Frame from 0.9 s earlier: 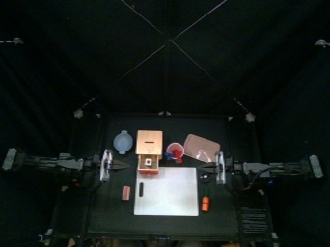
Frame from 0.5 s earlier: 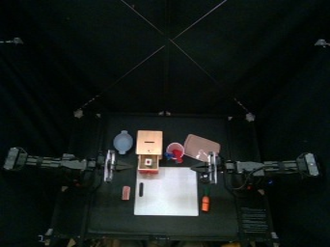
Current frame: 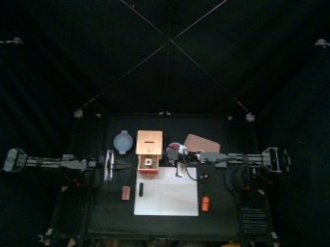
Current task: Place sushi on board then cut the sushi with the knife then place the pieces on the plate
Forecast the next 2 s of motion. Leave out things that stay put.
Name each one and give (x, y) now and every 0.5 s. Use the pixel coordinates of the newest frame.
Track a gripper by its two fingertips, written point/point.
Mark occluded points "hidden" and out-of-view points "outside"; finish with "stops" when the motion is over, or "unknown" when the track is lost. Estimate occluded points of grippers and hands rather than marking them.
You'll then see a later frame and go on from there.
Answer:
robot's right gripper: (162, 162)/(162, 162) (148, 169)/(149, 158) (146, 167)/(147, 156) (146, 166)/(147, 157) (151, 165)/(151, 155)

